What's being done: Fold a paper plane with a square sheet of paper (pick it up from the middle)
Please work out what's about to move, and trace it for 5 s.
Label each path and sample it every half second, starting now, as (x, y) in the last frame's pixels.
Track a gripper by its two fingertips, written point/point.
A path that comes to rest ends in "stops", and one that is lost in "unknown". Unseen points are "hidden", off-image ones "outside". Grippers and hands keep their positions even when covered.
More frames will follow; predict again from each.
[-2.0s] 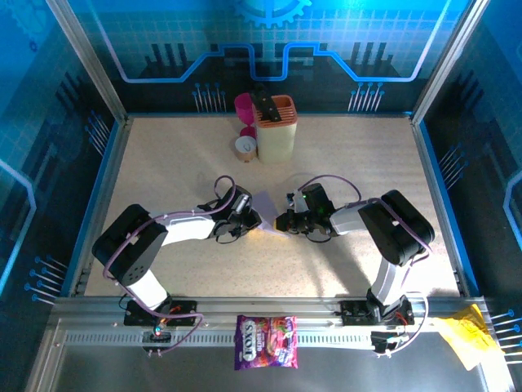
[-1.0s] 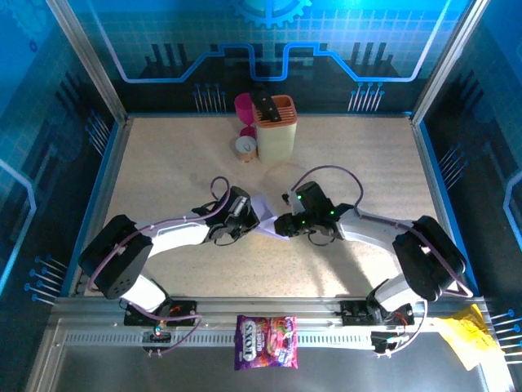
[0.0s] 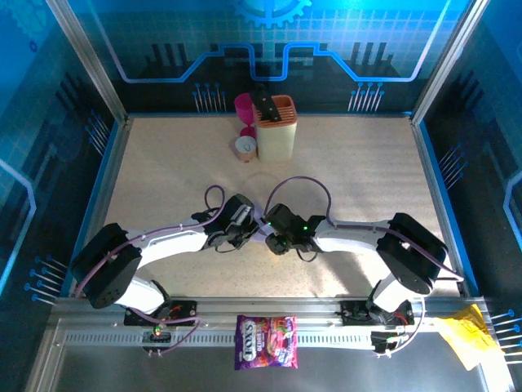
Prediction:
lavender folded paper: (254, 224) (254, 225) (254, 225) (255, 224) (256, 223) (259, 221) (261, 221) (265, 223) (264, 225) (260, 229) (260, 228)
robot's left gripper: (254, 229)/(255, 229) (254, 230)/(254, 229) (254, 230)/(254, 230) (254, 230)/(254, 230) (245, 232)/(257, 221) (243, 227)/(253, 221) (267, 224)/(269, 223) (263, 215)/(278, 212) (257, 217)/(270, 212) stops
robot's right gripper: (272, 242)/(280, 236) (277, 239)/(280, 236) (279, 242)/(283, 239) (281, 240)/(282, 240) (281, 241)/(281, 240) (282, 240)/(283, 240) (283, 241)/(284, 241) (285, 241)/(285, 241) (284, 242)/(285, 242) (280, 245)/(281, 245) (281, 245)/(281, 245)

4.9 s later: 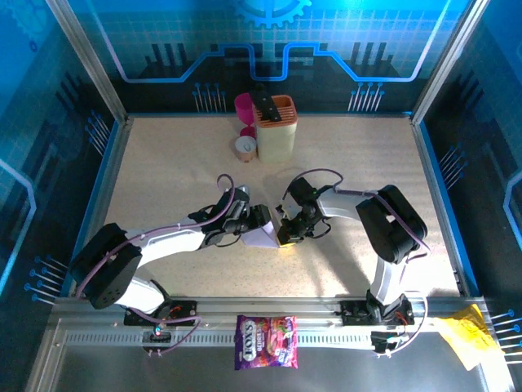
robot's left gripper: (256, 219)/(268, 214) (259, 221)/(275, 214) (258, 227)/(267, 224) (259, 225)/(268, 222) (261, 226)/(265, 224) (263, 226)/(264, 226) stops

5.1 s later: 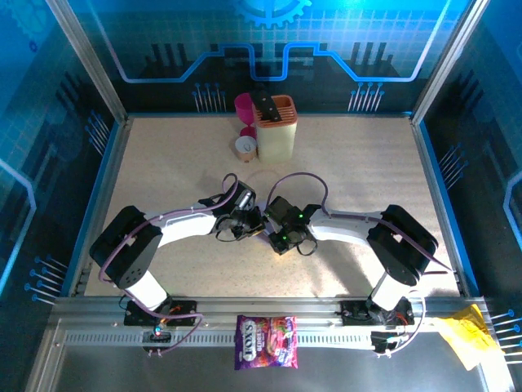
robot's left gripper: (262, 229)/(262, 228) (261, 230)/(261, 230) (260, 231)/(261, 231) (260, 231)/(261, 231) (254, 233)/(263, 228) (256, 228)/(256, 228) (248, 235)/(249, 235) (235, 225)/(242, 222) (240, 229)/(252, 224) (246, 229)/(257, 224) (244, 229)/(252, 226)
robot's right gripper: (277, 246)/(280, 244) (277, 247)/(281, 244) (276, 245)/(281, 242) (277, 245)/(277, 244) (274, 247)/(274, 247) (272, 246)/(272, 246) (267, 247)/(267, 247) (271, 247)/(271, 247) stops

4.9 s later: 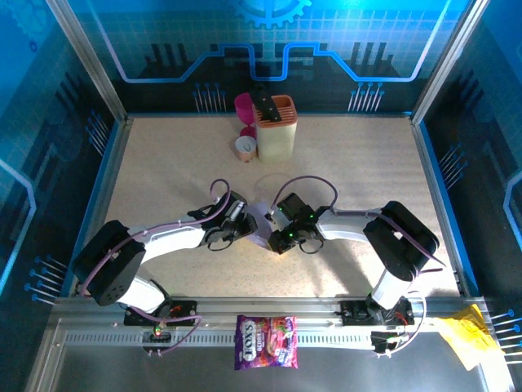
lavender folded paper: (260, 225) (260, 225) (257, 231) (253, 232) (249, 232) (245, 233) stops
robot's left gripper: (244, 230)/(253, 226) (248, 228)/(249, 228) (245, 232)/(245, 232) (239, 237)/(239, 237) (236, 237)/(237, 237) (235, 238)/(236, 238) (235, 239)/(236, 238) (235, 239)/(236, 237) (227, 237)/(232, 233) (231, 236)/(232, 236) (240, 239)/(240, 239)
robot's right gripper: (272, 247)/(272, 247) (271, 248)/(275, 246) (275, 248)/(283, 243) (271, 257)/(278, 251) (262, 254)/(269, 249) (263, 255)/(268, 251) (264, 252)/(267, 250) (265, 251)/(265, 251) stops

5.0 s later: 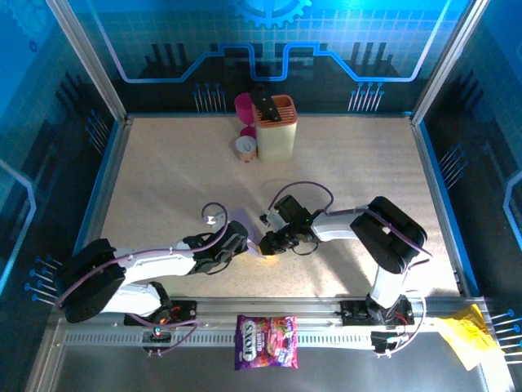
robot's left gripper: (240, 239)/(240, 239) (246, 235)/(246, 235) (246, 234)/(247, 233) (247, 232)/(248, 232) (246, 232)/(247, 232) (245, 234)/(246, 233) (246, 233)/(246, 233) (246, 233)/(246, 233) (244, 232)/(244, 231) (247, 231)/(247, 231) (249, 231)/(249, 231)

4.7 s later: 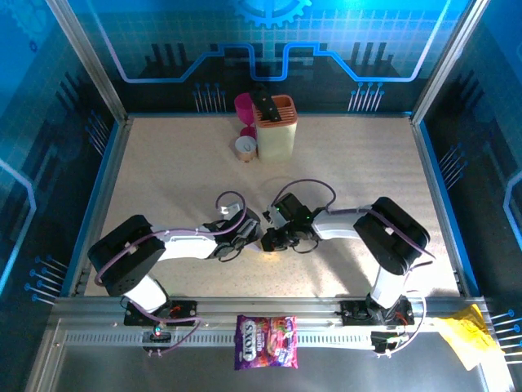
robot's left gripper: (248, 231)/(248, 231) (250, 232)/(250, 231) (250, 231)/(250, 231) (250, 231)/(250, 231) (249, 230)/(249, 230) (244, 225)/(245, 225) (233, 218)/(233, 217) (203, 208)/(204, 207) (242, 221)/(242, 221) (253, 231)/(253, 230) (255, 231)/(255, 230)
robot's right gripper: (264, 249)/(264, 249) (270, 252)/(270, 252) (284, 258)/(284, 258) (262, 240)/(262, 240) stops

